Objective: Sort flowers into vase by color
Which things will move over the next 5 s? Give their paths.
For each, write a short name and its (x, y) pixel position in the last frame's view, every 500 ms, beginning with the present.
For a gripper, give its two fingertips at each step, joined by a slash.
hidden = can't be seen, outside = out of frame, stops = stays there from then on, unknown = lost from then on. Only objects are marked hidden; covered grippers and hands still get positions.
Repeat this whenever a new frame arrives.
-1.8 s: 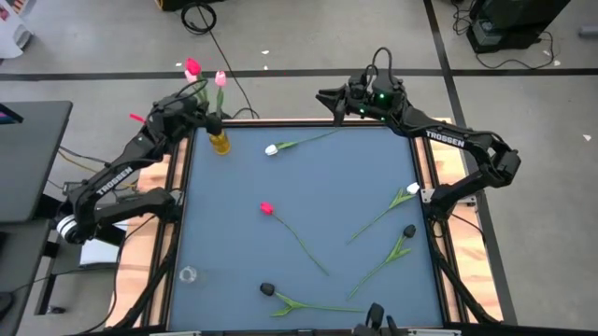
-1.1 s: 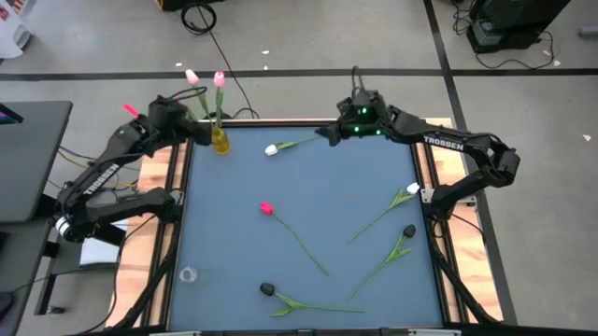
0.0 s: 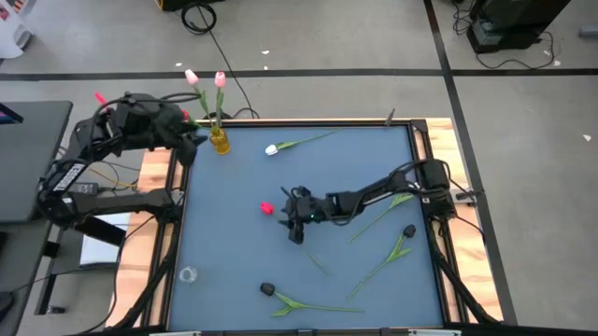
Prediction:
red tulip: (293, 236) (294, 236) (295, 223) (278, 173) (277, 151) (279, 135) (278, 133) (234, 105) (206, 93) stops
robot's left gripper: (199, 128)/(207, 139) (211, 133)/(219, 143) (215, 132)/(223, 141) (210, 124)/(216, 131) (252, 130)/(255, 137) (277, 130)/(279, 138) (279, 131)/(279, 132) (233, 104)/(233, 104) (201, 93)/(201, 93) stops
robot's right gripper: (279, 222)/(282, 211) (277, 227)/(279, 218) (274, 209)/(274, 209) (257, 150)/(257, 150) (266, 119)/(266, 119) (269, 114)/(269, 114) (266, 116)/(266, 115) (273, 107)/(272, 104) (274, 110)/(272, 107) (276, 106)/(275, 103) (277, 105)/(276, 102)

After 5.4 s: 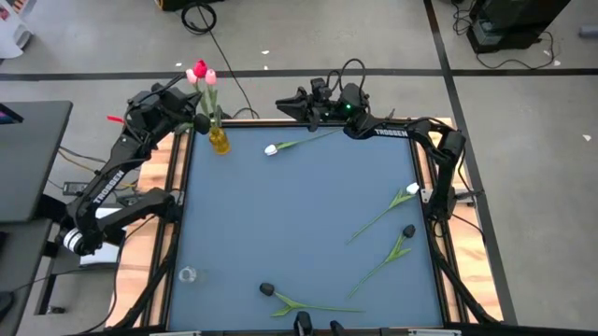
red tulip: (207, 98) (212, 101) (211, 101) (217, 111) (221, 118) stops
robot's left gripper: (202, 95)/(202, 95) (205, 95)/(206, 95) (208, 97)/(208, 97) (196, 95)/(205, 98) (174, 91)/(184, 96) (205, 119)/(210, 128) (229, 149)/(230, 160) (231, 155)/(234, 166) (240, 154)/(245, 164) (250, 159)/(256, 169) (250, 159)/(256, 168)
robot's right gripper: (277, 105)/(276, 101) (277, 105)/(276, 102) (277, 106)/(276, 103) (277, 110)/(275, 107) (274, 145)/(277, 144) (291, 205)/(296, 203) (352, 244)/(355, 237) (386, 219)/(384, 212) (399, 213)/(396, 207) (389, 211)/(387, 205) (391, 211)/(389, 207)

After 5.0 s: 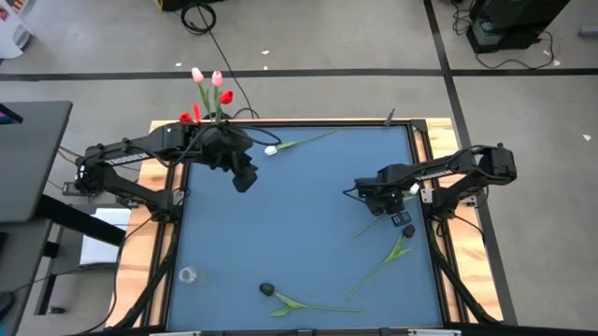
white tulip: (388, 209) (354, 205) (320, 201) (308, 200) (298, 200) (277, 207) (240, 224) (203, 241) (180, 256) (162, 268) (161, 275)
robot's left gripper: (250, 159)/(256, 168) (250, 160)/(255, 170) (290, 170)/(288, 183) (300, 177)/(298, 187) (299, 184)/(299, 186) (279, 196)/(279, 196) (247, 211)/(247, 211) (208, 244)/(208, 244) (186, 256)/(186, 256) (173, 265)/(172, 266) (171, 277)/(170, 277)
robot's right gripper: (391, 211)/(389, 207) (350, 211)/(351, 211) (309, 194)/(309, 194) (304, 194)/(305, 195) (299, 188)/(300, 190) (306, 174)/(308, 177) (310, 165)/(311, 167) (304, 179)/(307, 179) (299, 182)/(303, 183) stops

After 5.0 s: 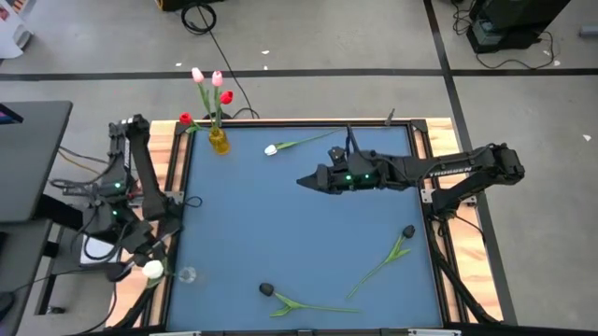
white tulip: (161, 275) (172, 268) (181, 240) (187, 237) (208, 253) (223, 265) stops
white tulip: (298, 143) (298, 143) (298, 143) (298, 143) (298, 143) (298, 143) (298, 143) (298, 143) (298, 143) (300, 136) (289, 134)
robot's left gripper: (171, 277)/(170, 277) (179, 272)/(177, 274) (183, 249)/(170, 260) (182, 251)/(174, 260) (189, 233)/(189, 233) (197, 215)/(195, 220) (215, 217)/(214, 223) (250, 205)/(251, 208) (265, 192)/(267, 194) (264, 190)/(267, 192) (258, 190)/(265, 196)
robot's right gripper: (297, 181)/(303, 184) (297, 183)/(303, 186) (306, 198)/(314, 195) (311, 195)/(319, 192) (309, 194)/(317, 190) (315, 190)/(324, 188) (304, 173)/(312, 167) (308, 147)/(311, 138) (317, 141)/(318, 133) (319, 140)/(319, 139) (307, 150)/(307, 150)

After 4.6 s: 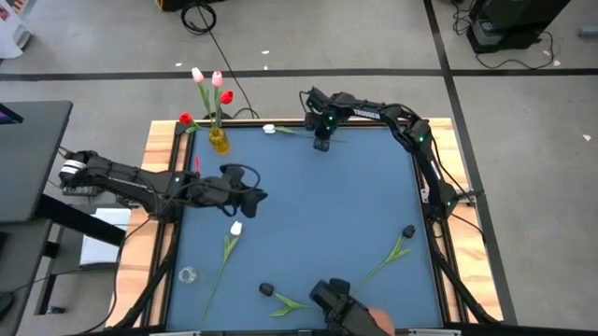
white tulip: (300, 134) (287, 133) (282, 145) (277, 157) (276, 170) (276, 177) (266, 191) (211, 213) (206, 217) (197, 220) (168, 242)
robot's left gripper: (263, 191)/(267, 194) (258, 189)/(265, 195) (260, 183)/(267, 190) (264, 178)/(269, 187) (272, 169)/(273, 181) (278, 175)/(279, 182) (272, 194)/(271, 195) (218, 215)/(218, 216) (210, 217)/(210, 217) (208, 229)/(208, 230) (174, 249)/(173, 249)
robot's right gripper: (318, 141)/(318, 141) (304, 148)/(304, 148) (293, 146)/(293, 146) (291, 177)/(291, 177) (290, 198)/(290, 198) (290, 204)/(290, 204) (291, 201)/(294, 197) (292, 188)/(296, 183) (340, 183)/(340, 182) (349, 191)/(349, 190) (348, 188)/(348, 188)

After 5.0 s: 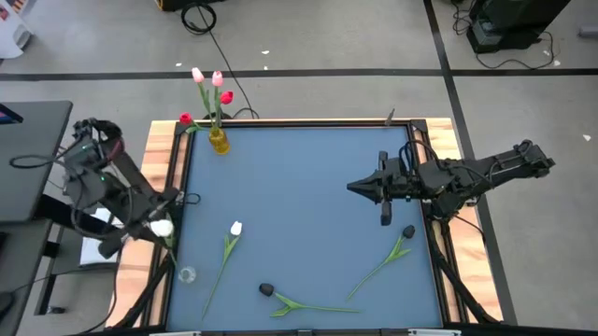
white tulip: (168, 242) (175, 251) (173, 251) (173, 251) (183, 257) (187, 254) (184, 259) stops
robot's left gripper: (174, 249)/(173, 249) (186, 256)/(185, 257) (177, 254)/(176, 255) (177, 254)/(177, 255) (186, 261)/(186, 262) (193, 248)/(187, 259) (163, 260)/(153, 276) (162, 241)/(156, 255) (186, 189)/(182, 200) (201, 175)/(205, 188) (212, 178)/(221, 192)
robot's right gripper: (348, 188)/(348, 188) (348, 185)/(348, 184) (348, 181)/(348, 181) (347, 181)/(347, 180) (347, 181)/(347, 180) (334, 189)/(335, 186) (334, 211)/(337, 208) (357, 229)/(360, 225) (388, 241)/(393, 238) (401, 244)/(408, 245) (400, 239)/(406, 240)

